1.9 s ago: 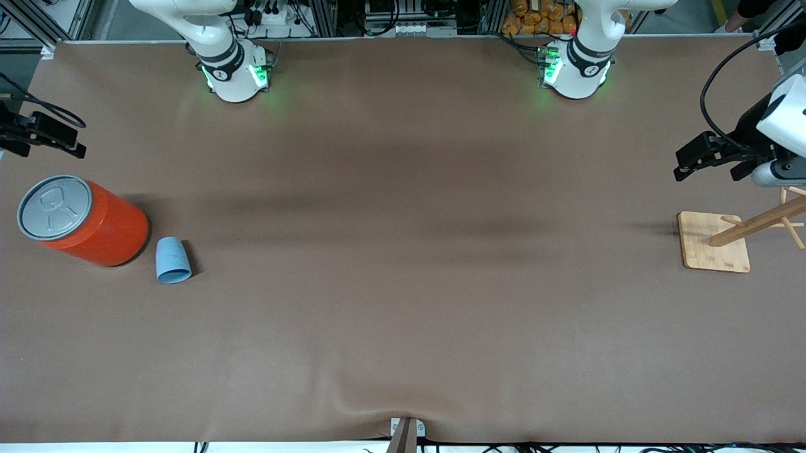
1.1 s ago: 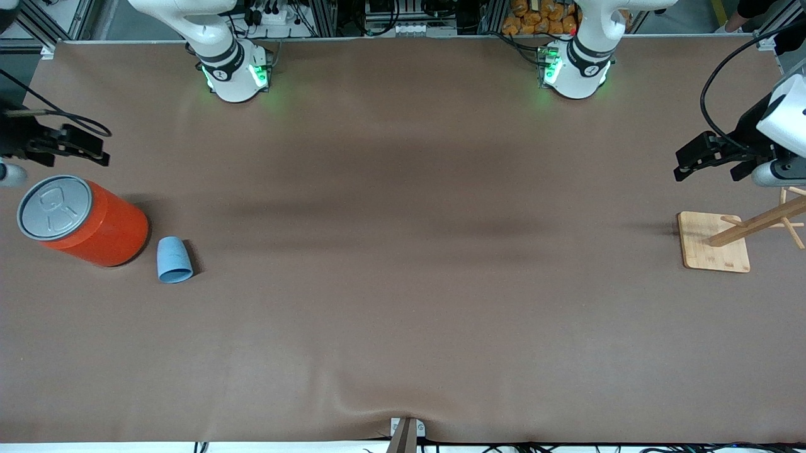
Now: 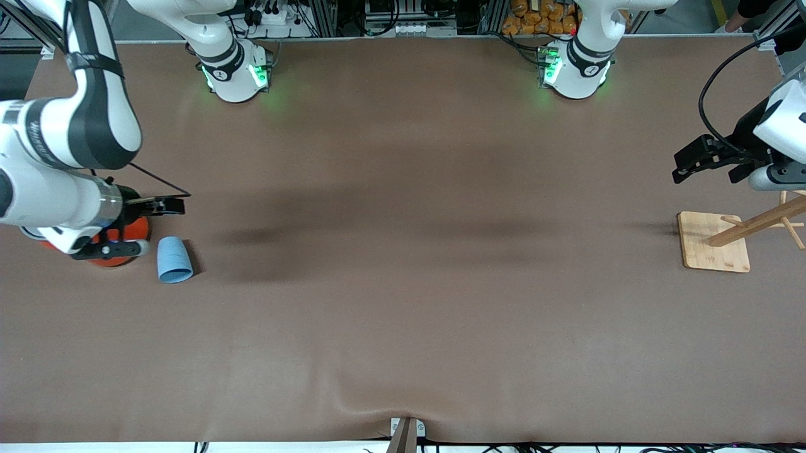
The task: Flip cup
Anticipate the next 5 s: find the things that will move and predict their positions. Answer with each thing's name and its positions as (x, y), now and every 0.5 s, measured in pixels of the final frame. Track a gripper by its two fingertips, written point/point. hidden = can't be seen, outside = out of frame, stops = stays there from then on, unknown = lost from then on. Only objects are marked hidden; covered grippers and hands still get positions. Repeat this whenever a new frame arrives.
light blue cup: (174, 260) (174, 260) (174, 260) (174, 261) (174, 262) (203, 263) (270, 253) (341, 237) (371, 229) (376, 235) (377, 238)
robot's right gripper: (141, 213)/(181, 210) (147, 213)/(183, 206) (146, 242)/(179, 230) (149, 264)/(180, 249) (160, 263)/(185, 249) (179, 265)/(199, 247) (252, 261)/(263, 234) (339, 248)/(342, 220) (365, 244)/(365, 218) (366, 251)/(366, 219) (353, 248)/(358, 215)

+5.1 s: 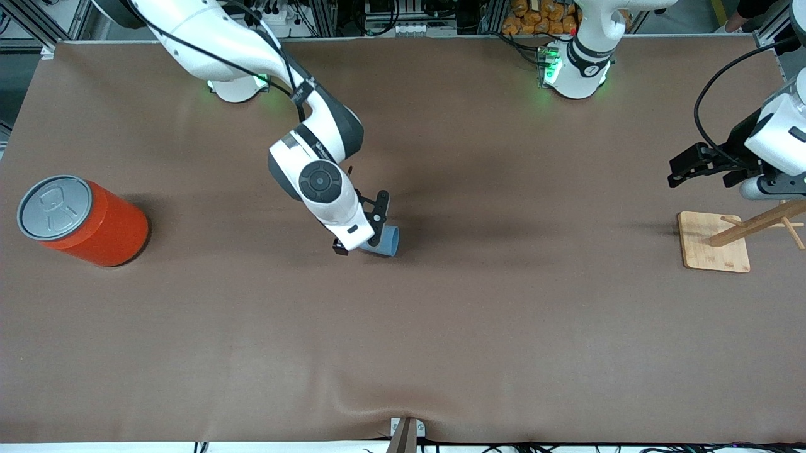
robot's left gripper: (670, 182)/(721, 182) (597, 195)/(633, 200) (532, 225)/(559, 229) (468, 240)/(490, 246) (419, 235)/(444, 245) (404, 237)/(424, 248) (387, 235)/(406, 245) (375, 232)/(394, 241) (369, 230)/(384, 239) (371, 233)/(374, 235) (370, 239)/(371, 240)
robot's right gripper: (349, 245)/(356, 211) (296, 253)/(321, 221) (190, 251)/(231, 224) (75, 205)/(121, 192) (34, 162)/(82, 159) (16, 140)/(67, 139) (12, 132)/(63, 134) (11, 130)/(64, 136) (7, 129)/(60, 135) stops

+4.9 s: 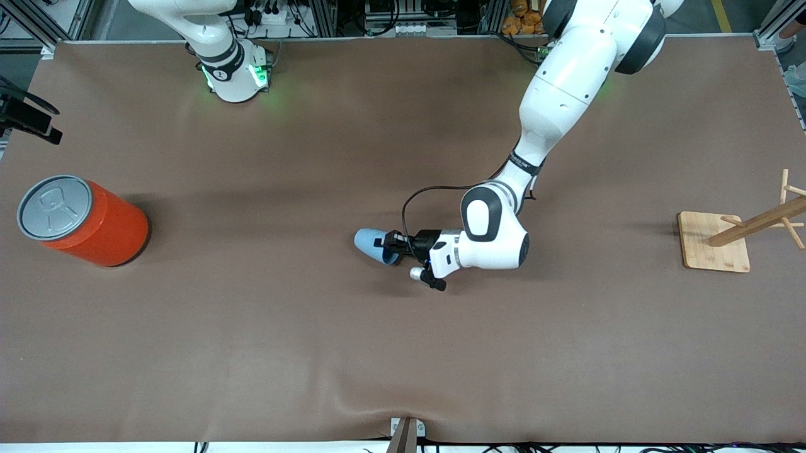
light blue cup: (377, 247) (377, 243) (428, 258) (481, 253) (534, 244) (587, 235) (598, 230) stops
robot's left gripper: (370, 238)/(372, 239) (368, 235)/(370, 236) (414, 251)/(415, 251) (488, 240)/(490, 241) (565, 233)/(568, 234) (583, 232)/(585, 232) (586, 228)/(588, 228) (585, 229)/(592, 230) (579, 229)/(614, 232) (614, 223)/(659, 227) (632, 223)/(681, 227)

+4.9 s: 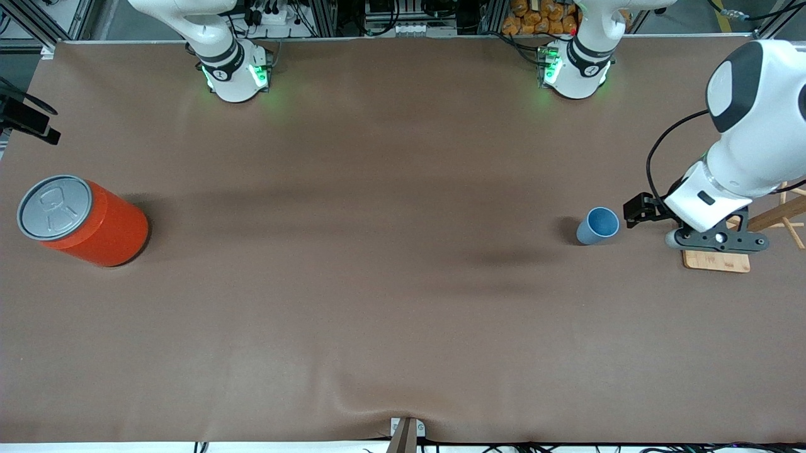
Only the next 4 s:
robot's left gripper: (629, 222)/(678, 227) (645, 215)/(696, 218) (672, 180)/(728, 182) (702, 139)/(762, 139) (714, 158)/(771, 157) (734, 156)/(791, 156) (727, 157)/(784, 156) (715, 157)/(771, 155) (704, 157)/(759, 156)

